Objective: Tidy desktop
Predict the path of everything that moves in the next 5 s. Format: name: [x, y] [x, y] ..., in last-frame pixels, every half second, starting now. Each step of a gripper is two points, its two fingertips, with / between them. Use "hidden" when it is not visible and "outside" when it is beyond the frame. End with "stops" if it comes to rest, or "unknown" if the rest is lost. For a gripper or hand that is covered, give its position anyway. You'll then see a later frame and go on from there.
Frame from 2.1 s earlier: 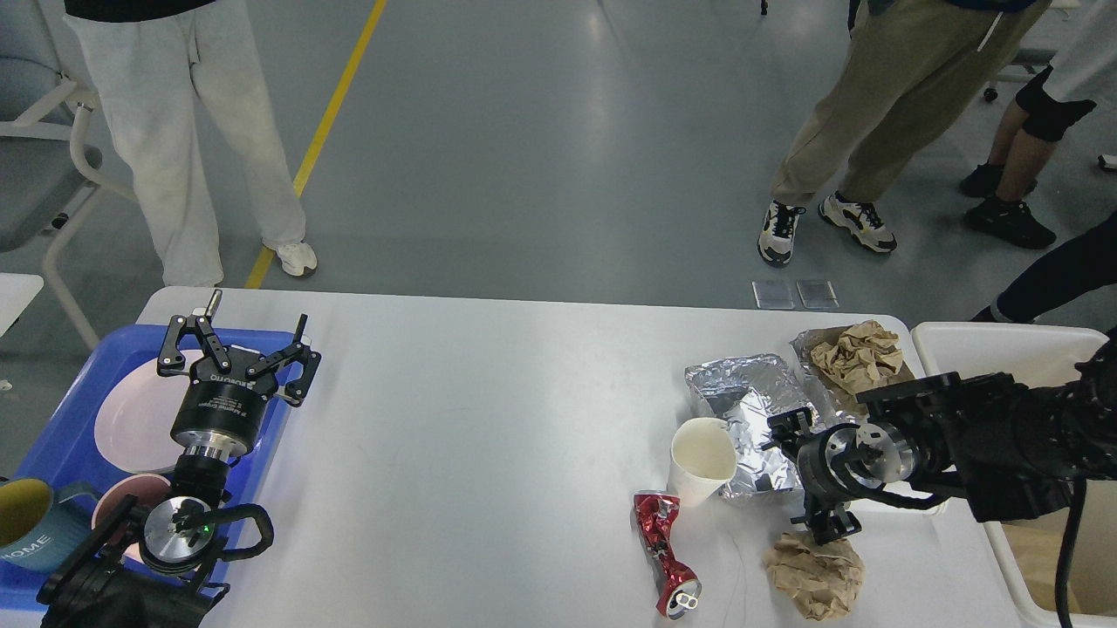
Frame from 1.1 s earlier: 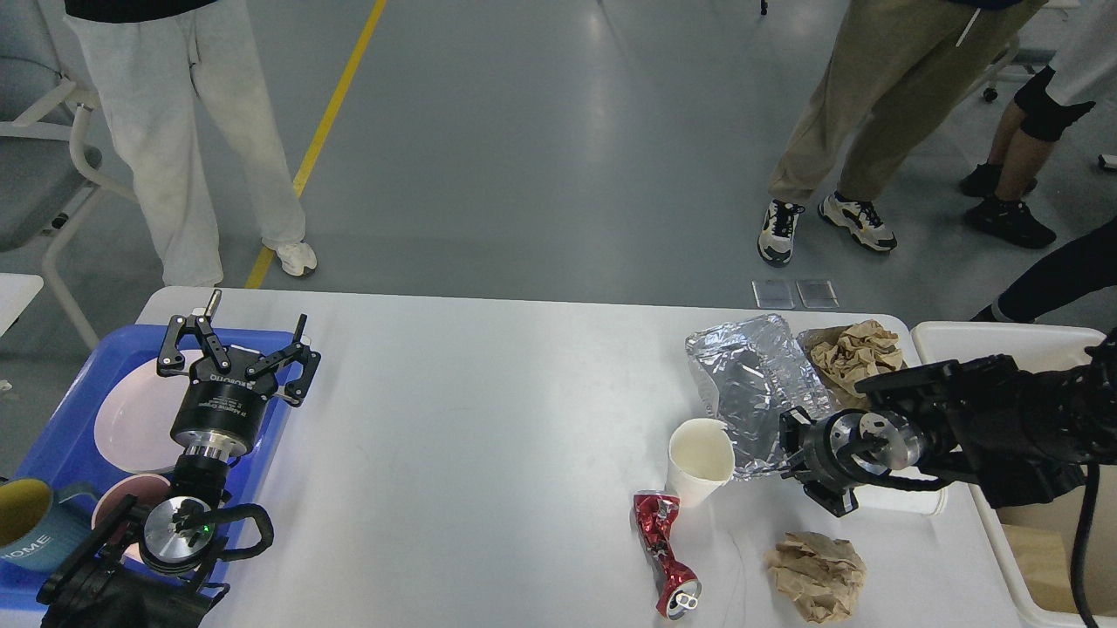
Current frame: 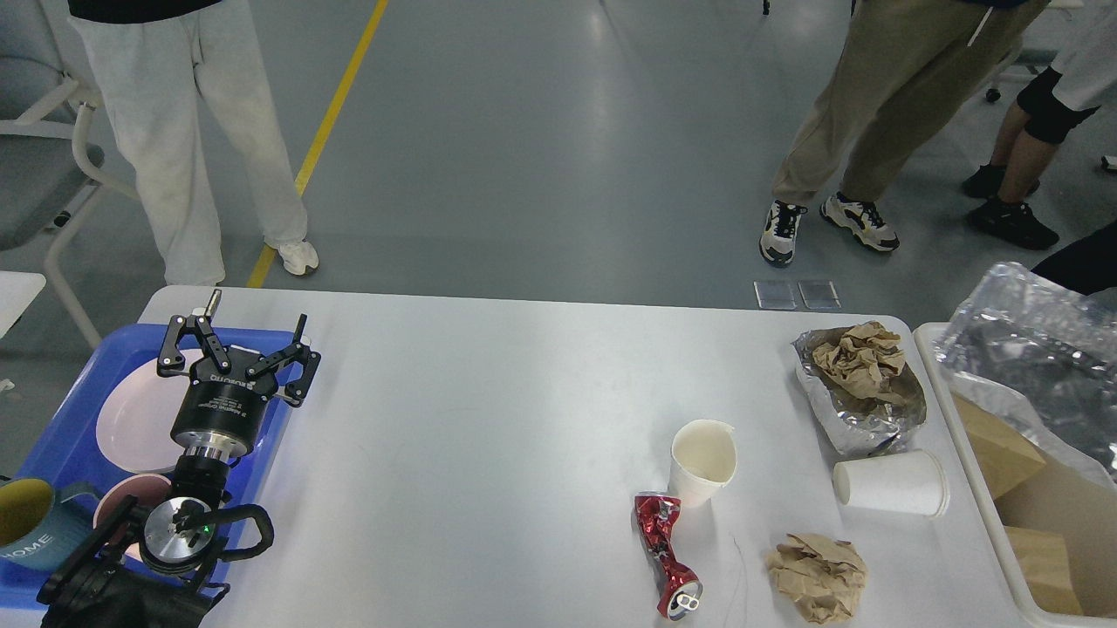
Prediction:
empty crumpled foil tray: [1044, 370] [1092, 427] [1060, 467] [1065, 503] [1038, 523] stops
robot's right gripper: outside outside outside outside outside [1106, 482]/outside [1062, 349]/outside [1034, 334]/outside [959, 337]/[1075, 316] [833, 347]/[913, 335] [805, 396]/[872, 385]

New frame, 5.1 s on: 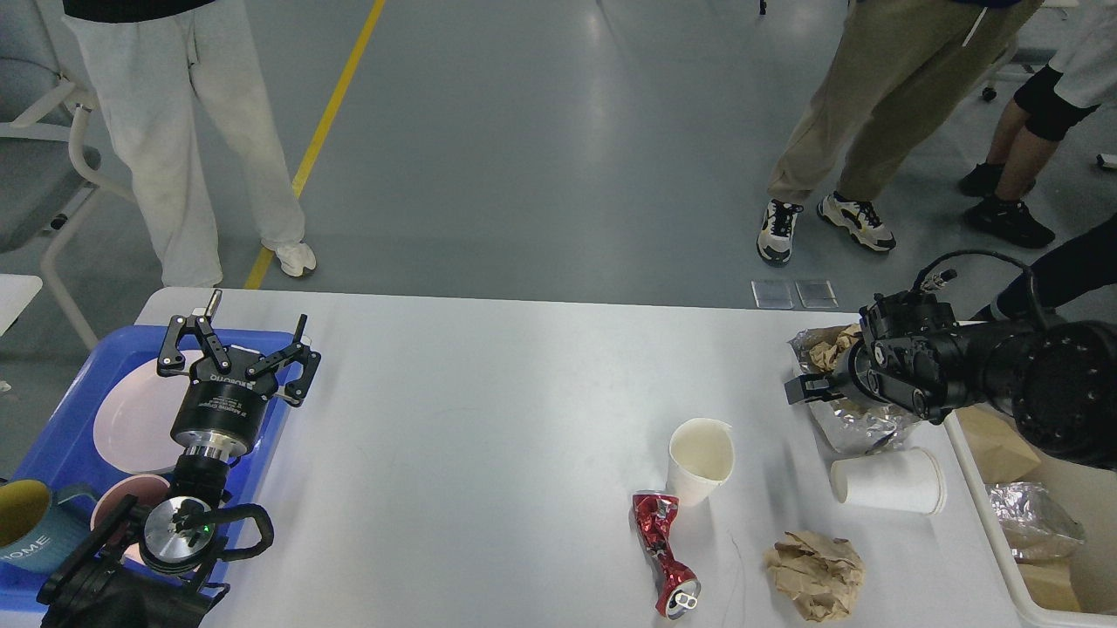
foil tray with brown paper: [857, 384] [857, 384] [857, 384] [852, 375] [925, 384] [1027, 397] [1109, 425] [1096, 483] hidden hidden hidden
robot's right gripper: [803, 399]/[870, 388] [782, 411]/[839, 401] [810, 416]/[826, 414] [825, 409]/[825, 409] [858, 362]/[858, 362] [967, 338]/[967, 338] [1104, 452]/[1104, 452] [1044, 514]/[1044, 514] [1020, 491]/[1101, 524] [1044, 478]/outside [1008, 388]/[1115, 386]

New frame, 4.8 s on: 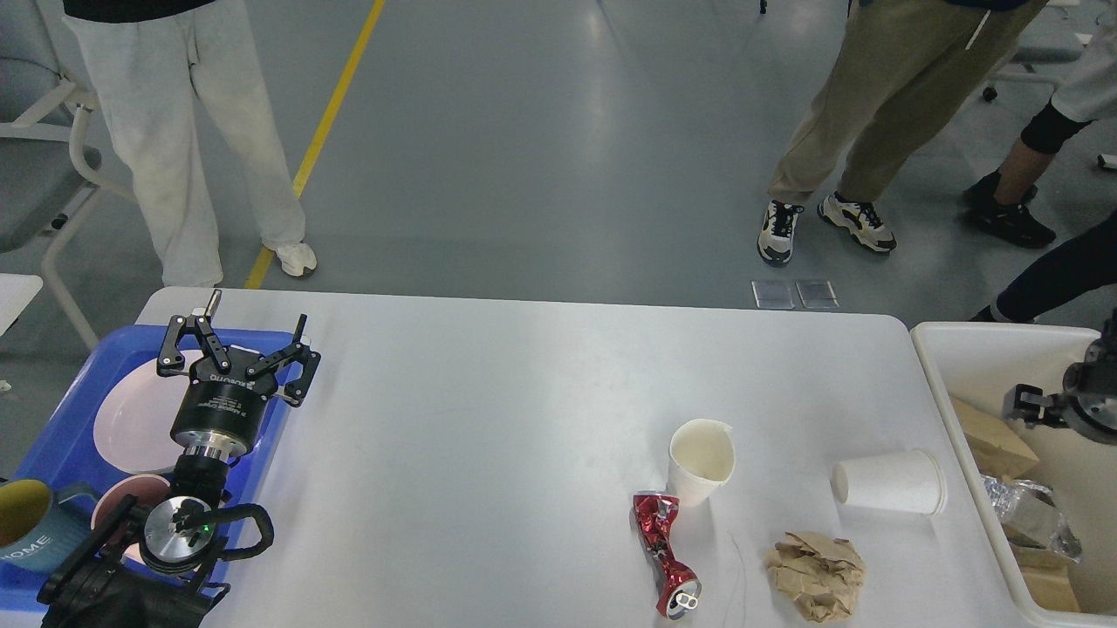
white paper cup: [702, 461] [702, 461] [702, 461] [702, 461] [702, 461] [702, 461] [740, 436] [786, 405] [882, 389] [1089, 484] [1076, 525]
robot's right gripper: [1035, 419]/outside [961, 383]/[1080, 360] [908, 415]/[1023, 400] [743, 440]/[827, 443] [697, 455]/[764, 465] [724, 474]/[724, 474] [727, 468]/[727, 468] [811, 412]/[811, 412] [904, 394]/[904, 394] outside [1110, 546]/[1110, 546]

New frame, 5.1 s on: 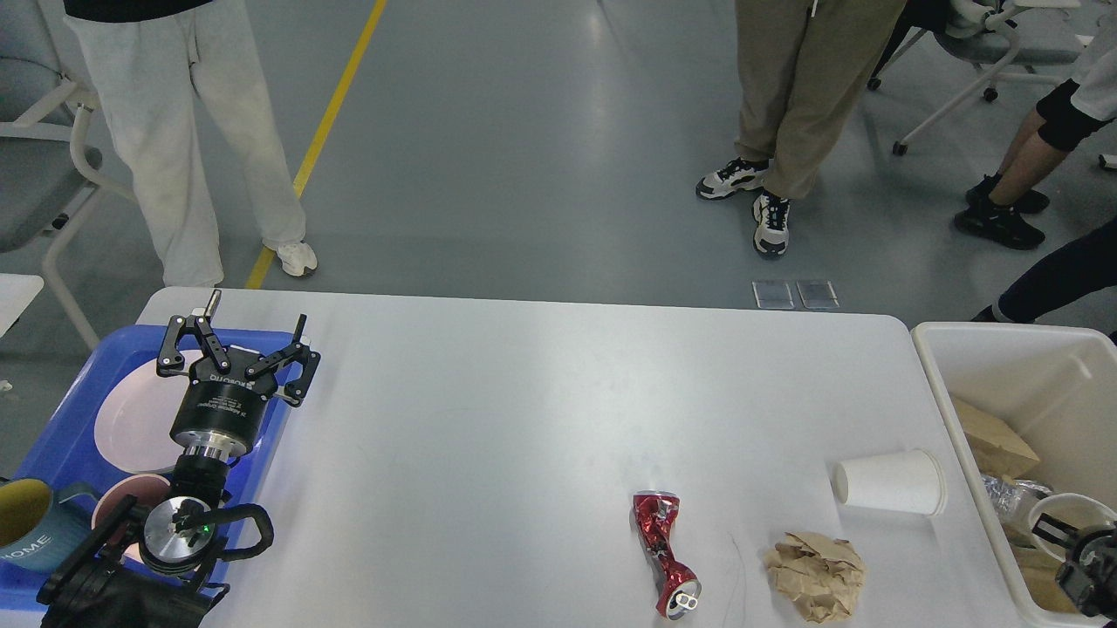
robot's right gripper: [1094, 545]/[1094, 545] [1054, 524]/outside [1070, 502]/outside [1032, 425]/outside [909, 389]/[1019, 372] [893, 381]/[1000, 370] [880, 363]/[979, 395] [931, 328]/[981, 406] [893, 433]/[923, 504] [886, 446]/[913, 513] [888, 455]/[915, 515]

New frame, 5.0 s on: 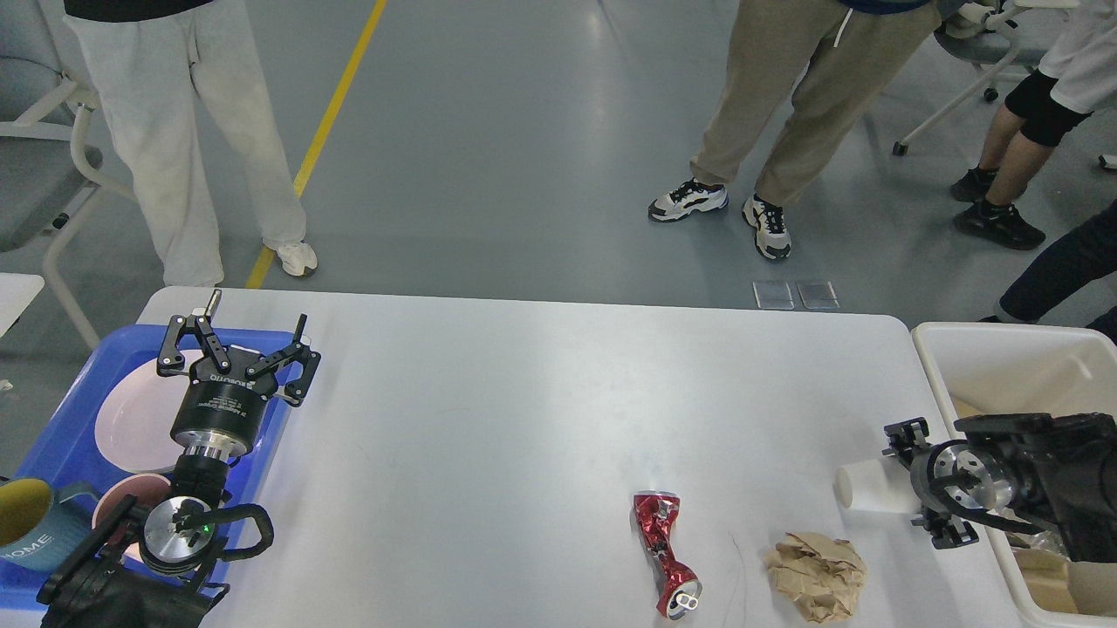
white paper cup: [894, 485] [895, 497] [919, 488] [993, 463] [1107, 504] hidden hidden hidden [1064, 569] [1058, 590] [1058, 590]
robot's right gripper: [889, 453]/[916, 516] [890, 492]/[890, 492] [901, 486]/[901, 486] [986, 453]/[986, 453] outside outside outside [1067, 518]/outside [1076, 512]/outside [1074, 471]/outside [1033, 378]/outside

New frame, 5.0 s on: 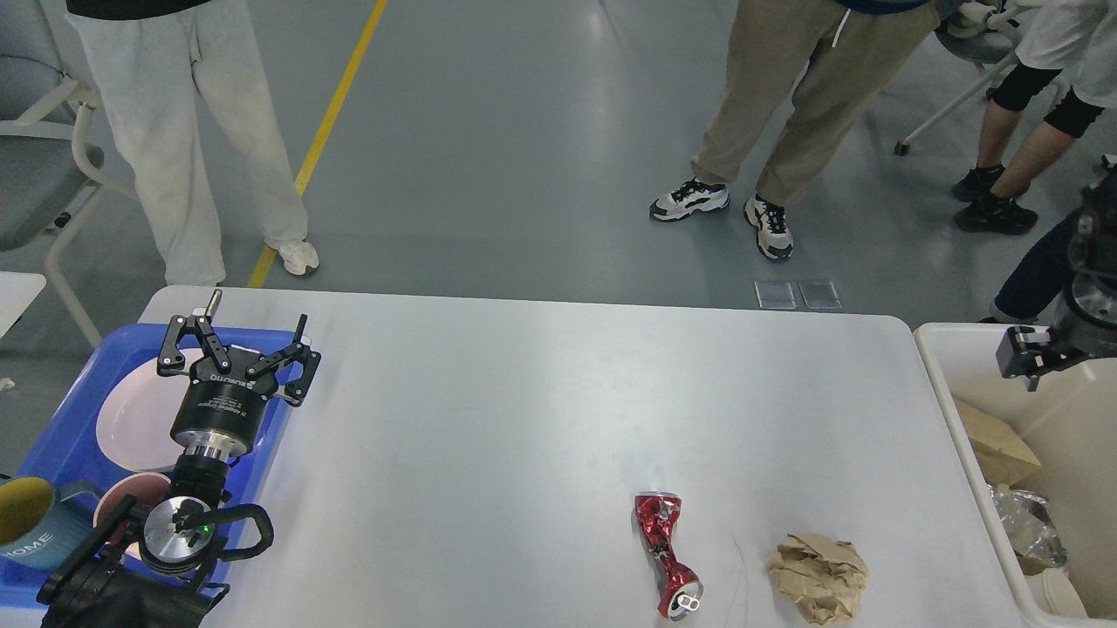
crumpled brown paper ball: [815, 574] [815, 574] [815, 574] [815, 574] [815, 574] [817, 575] [827, 580] [850, 574] [923, 538] [1018, 462] [1093, 462]
robot's right gripper: [1038, 384]/outside [941, 415]/[1059, 393] [907, 418]/[1021, 406] [817, 503]/[907, 498] [746, 559]/[820, 556] [764, 580]/[836, 580] [792, 579]/[799, 579] [813, 575]/[813, 575] [870, 547]/[870, 547] [953, 445]/[953, 445] [1073, 442]/[1073, 442]

